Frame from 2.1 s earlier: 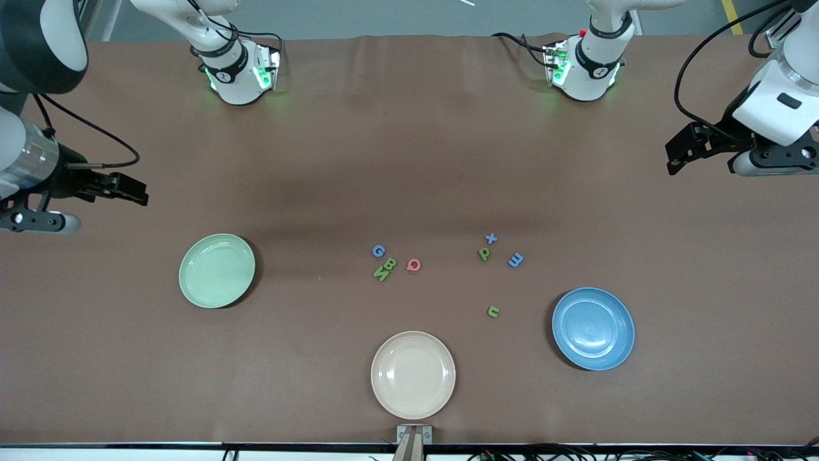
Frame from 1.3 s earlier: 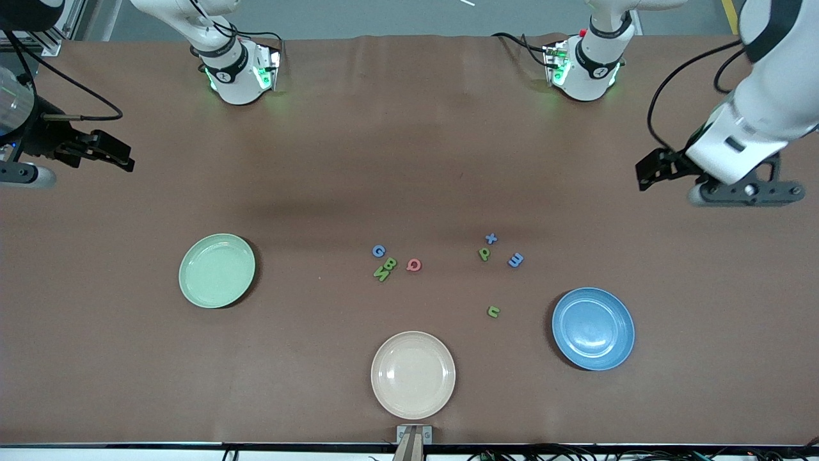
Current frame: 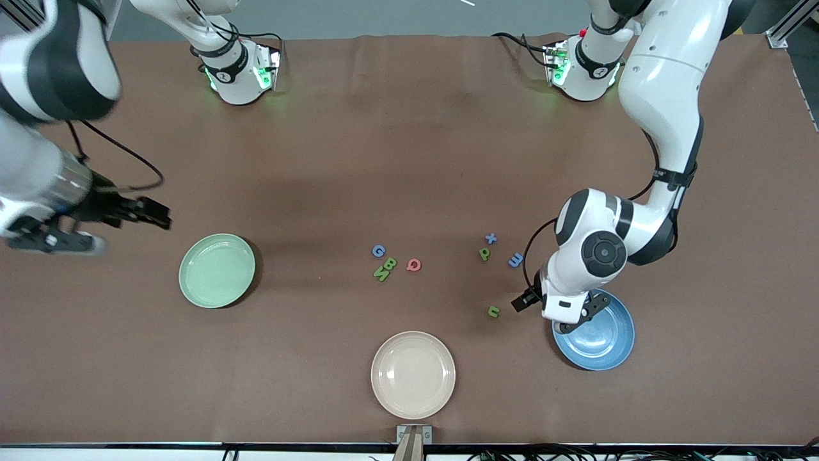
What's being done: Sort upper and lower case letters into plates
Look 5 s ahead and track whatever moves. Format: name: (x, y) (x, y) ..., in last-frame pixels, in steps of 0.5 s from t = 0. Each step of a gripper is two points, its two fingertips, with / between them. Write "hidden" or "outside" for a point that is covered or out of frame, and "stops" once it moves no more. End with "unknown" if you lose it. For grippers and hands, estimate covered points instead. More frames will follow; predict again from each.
green letter N: (380, 273) (380, 273) (380, 273) (380, 273) (380, 273) (380, 273) hidden hidden hidden hidden (230, 256)
green letter u: (493, 311) (493, 311) hidden hidden hidden hidden hidden hidden (594, 321) stops
robot's left gripper: (520, 304)/(547, 284) (506, 324)/(522, 301) (490, 318)/(504, 296) (489, 319)/(501, 301) (493, 316)/(498, 309) (550, 319)/(559, 313) (594, 320)/(605, 317) (563, 313)/(594, 302) (517, 281)/(544, 264) (508, 271)/(531, 252) (510, 269)/(530, 252)
robot's right gripper: (126, 225)/(171, 226) (249, 248)/(285, 263) (346, 254)/(372, 275) (364, 258)/(385, 273) (367, 264)/(385, 277) (358, 274)/(368, 280) (269, 278)/(281, 281) (224, 258)/(236, 259) (215, 255)/(238, 258) (292, 246)/(323, 257) (345, 240)/(373, 254)

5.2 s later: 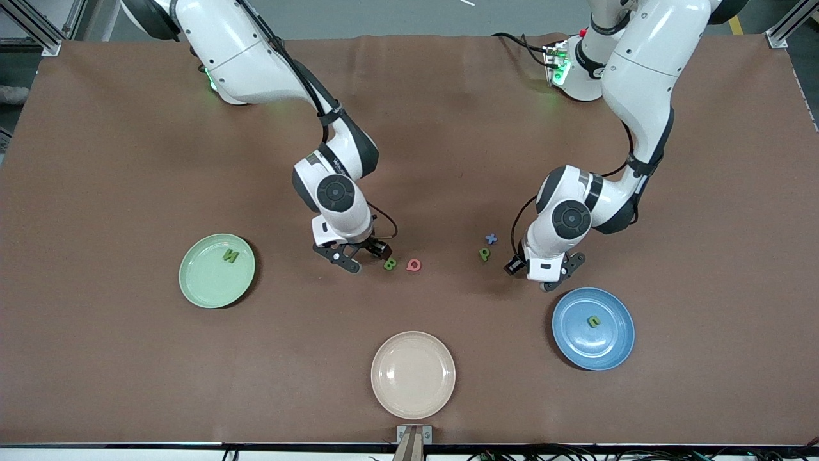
robot's left gripper: (511, 268)/(526, 254) (513, 268)/(523, 260) (562, 301)/(576, 295) (579, 313)/(604, 306) (531, 297)/(562, 282) (485, 270)/(509, 251) (482, 265)/(501, 251) (478, 261)/(493, 251) (478, 258)/(487, 253) (503, 286)/(512, 281) (572, 308)/(582, 305)
robot's right gripper: (352, 239)/(380, 253) (360, 242)/(381, 253) (363, 248)/(373, 254) (293, 269)/(304, 273) (212, 265)/(224, 266) (195, 265)/(207, 265) (198, 264)/(222, 265) (272, 251)/(305, 263) (348, 253)/(376, 269) (376, 254)/(401, 267) (384, 258)/(397, 264)

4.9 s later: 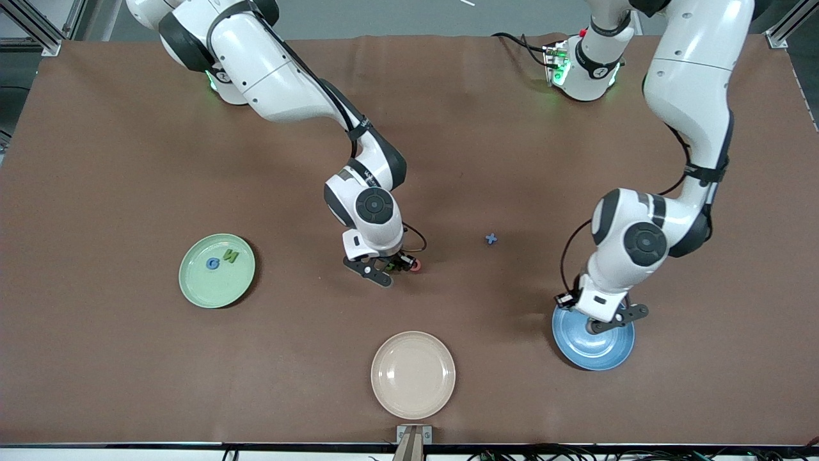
green letter B: (390, 264) hidden hidden (233, 269) hidden (237, 270) stops
blue letter x: (491, 238) (491, 238) (491, 238) (491, 238) hidden hidden hidden hidden hidden hidden (607, 316)
robot's left gripper: (567, 307)/(576, 304) (574, 312)/(590, 308) (553, 292)/(586, 281) (508, 254)/(533, 242) (483, 245)/(502, 234) (484, 243)/(497, 236) (490, 257)/(498, 252) (544, 291)/(553, 287) (598, 299)/(608, 298) (616, 306)/(626, 306) (604, 314)/(630, 316)
robot's right gripper: (383, 257)/(399, 265) (357, 269)/(366, 273) (245, 274)/(256, 276) (225, 266)/(235, 267) (221, 267)/(242, 268) (264, 263)/(297, 272) (352, 254)/(380, 270) (393, 252)/(415, 275) (405, 246)/(422, 272) (412, 256)/(419, 267) (363, 271)/(372, 280)

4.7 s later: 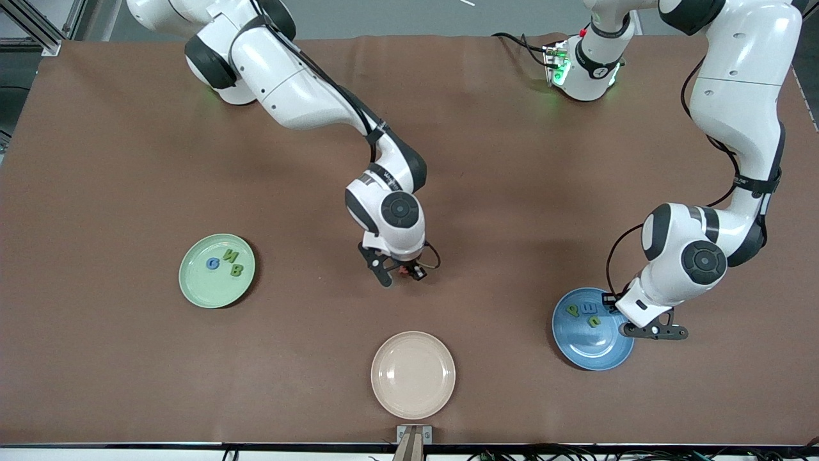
red letter Q: (406, 270) hidden hidden (210, 288) (217, 284) stops
robot's left gripper: (612, 310)/(623, 311) (596, 311)/(633, 312) (635, 275)/(684, 273) (659, 224)/(714, 220) (658, 169)/(713, 169) (659, 156)/(714, 157) stops
robot's right gripper: (404, 259)/(411, 269) (321, 277)/(332, 285) (227, 281)/(239, 286) (207, 284)/(220, 286) (211, 278)/(225, 280) (190, 277)/(223, 280) (146, 255)/(186, 254) (96, 239)/(143, 238) (84, 241)/(132, 241) (83, 236)/(131, 236) (82, 218)/(131, 217)

